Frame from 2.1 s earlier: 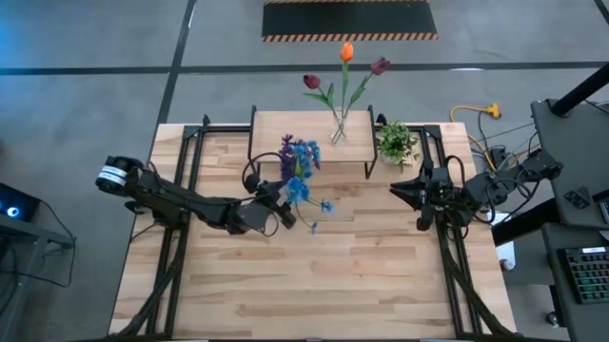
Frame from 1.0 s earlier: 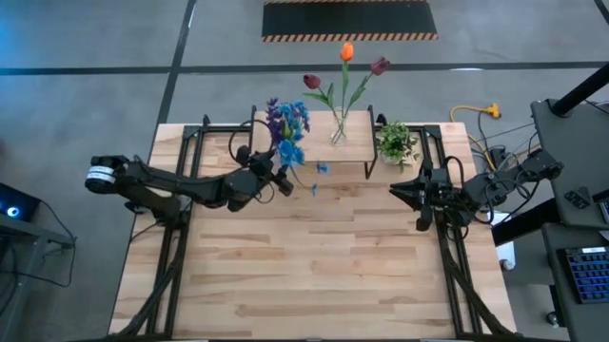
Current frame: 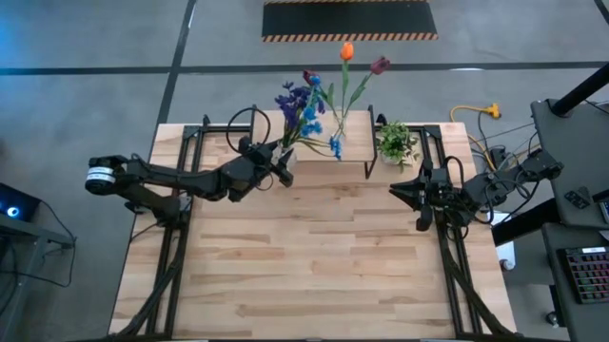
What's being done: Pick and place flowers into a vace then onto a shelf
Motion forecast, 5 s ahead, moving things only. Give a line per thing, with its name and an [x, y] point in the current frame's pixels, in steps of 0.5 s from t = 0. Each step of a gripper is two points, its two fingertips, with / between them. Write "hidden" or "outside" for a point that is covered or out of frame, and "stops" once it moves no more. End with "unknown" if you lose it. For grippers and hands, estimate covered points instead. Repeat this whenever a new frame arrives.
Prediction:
glass vase with blue and purple flowers: [299, 121] [298, 122] [292, 118] [287, 112] [284, 103] [282, 98] [281, 96] [282, 97] [282, 99] [280, 99] [277, 99]
robot's left gripper: [282, 139]/[291, 146] [282, 141]/[291, 148] [279, 136]/[289, 143] [275, 128]/[284, 134] [275, 121]/[285, 126] stops

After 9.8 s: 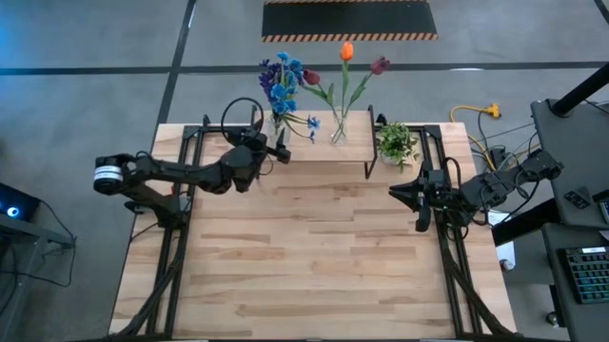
robot's left gripper: [264, 119]/[283, 127] [261, 125]/[281, 135] [242, 125]/[260, 137] [256, 151]/[265, 172] [252, 165]/[258, 186] [243, 177]/[246, 197] [231, 177]/[232, 198] [229, 175]/[231, 195] [232, 179]/[233, 200] [232, 182]/[233, 204] [224, 173]/[226, 196]
robot's right gripper: [389, 192]/[389, 189] [389, 192]/[389, 189] [389, 192]/[389, 189] [393, 188]/[393, 185] [412, 185]/[412, 181] [420, 186]/[420, 183] [411, 200]/[410, 197] [399, 209]/[398, 206] [392, 199]/[391, 196] [389, 192]/[389, 189] [389, 192]/[389, 189]

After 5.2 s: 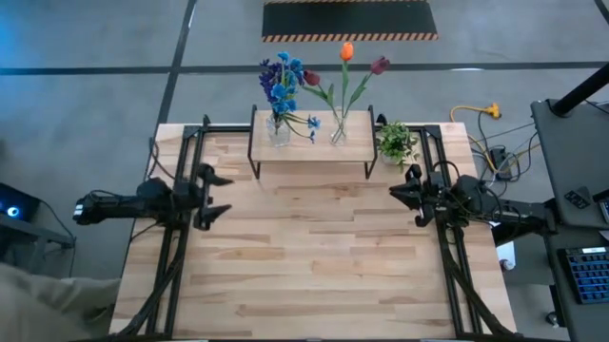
robot's left gripper: [236, 183]/[236, 205] [244, 204]/[240, 223] stops

